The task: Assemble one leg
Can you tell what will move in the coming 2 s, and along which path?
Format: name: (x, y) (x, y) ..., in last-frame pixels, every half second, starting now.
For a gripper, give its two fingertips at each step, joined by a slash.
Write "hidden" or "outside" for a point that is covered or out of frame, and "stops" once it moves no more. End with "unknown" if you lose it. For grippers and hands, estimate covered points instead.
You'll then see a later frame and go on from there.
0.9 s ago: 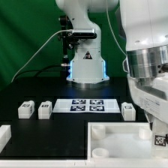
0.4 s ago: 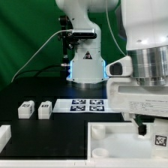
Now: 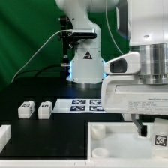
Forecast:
white square tabletop: (130, 142) (130, 141) (130, 139) (128, 138) (125, 141)
white table leg with marker: (161, 138) (161, 139) (160, 139) (158, 139) (156, 138)
gripper: (143, 136)/outside (150, 136)/(165, 139) (158, 132)/(157, 139) (158, 131)/(153, 140) (165, 119)/(160, 134)

